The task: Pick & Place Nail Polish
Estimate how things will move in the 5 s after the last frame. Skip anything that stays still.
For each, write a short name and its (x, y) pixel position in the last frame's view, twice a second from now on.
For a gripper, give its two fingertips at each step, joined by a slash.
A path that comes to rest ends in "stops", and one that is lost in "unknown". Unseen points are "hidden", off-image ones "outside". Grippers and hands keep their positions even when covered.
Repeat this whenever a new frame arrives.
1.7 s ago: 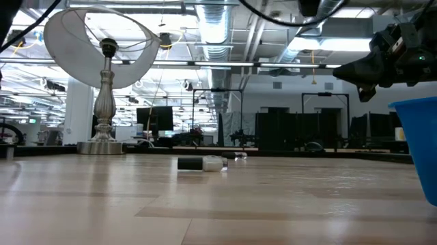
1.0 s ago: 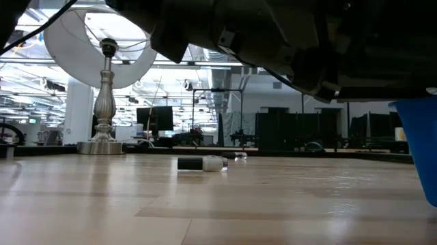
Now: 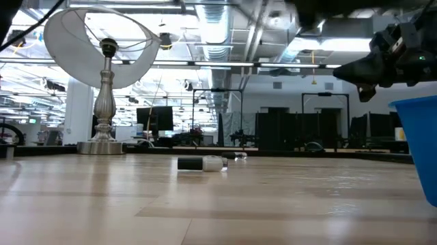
robot's left gripper: outside outside (223, 64)/(232, 60) (225, 119)/(233, 117) (227, 141)/(236, 141) (227, 152)/(235, 153) (227, 158)/(234, 159) (229, 159)/(231, 160) (231, 128)/(234, 128) (229, 35)/(231, 32) outside

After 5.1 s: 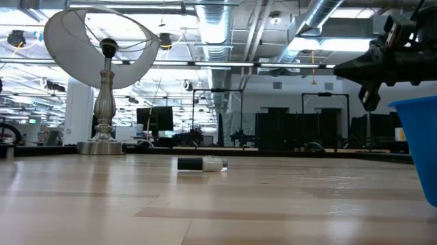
robot's right gripper: (333, 71)/(332, 73) (332, 71)/(332, 73) (332, 72)/(332, 73) (332, 74)/(332, 76) (331, 76)/(331, 78) (331, 76)/(331, 78) (331, 76)/(331, 78) (331, 77)/(331, 79) (331, 77)/(331, 79) (331, 76)/(331, 78) (336, 28)/(336, 30)

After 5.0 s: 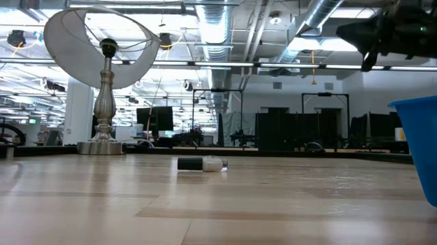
robot's right gripper: (336, 30)/(335, 32) (323, 5)/(321, 18) outside outside outside outside outside outside outside outside outside

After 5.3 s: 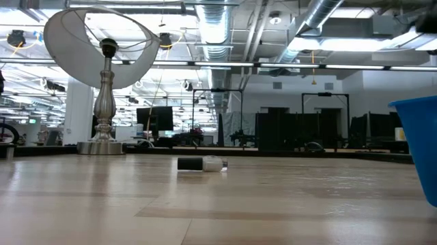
robot's left gripper: outside outside outside outside outside outside (200, 1)/outside (191, 57)/(189, 45) (203, 106)/(204, 99) (202, 148)/(204, 147) (199, 169)/(203, 171)

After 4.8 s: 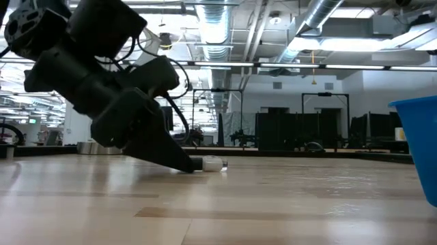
pale nail polish bottle with black cap: (203, 164) (203, 164) (204, 163) (201, 153) (201, 96) hidden hidden hidden hidden hidden hidden
robot's left gripper: (197, 166)/(200, 168) (199, 176)/(202, 179) (199, 179)/(200, 180) (202, 155)/(204, 154) (199, 110)/(201, 107) (195, 33)/(197, 28) outside outside outside outside outside

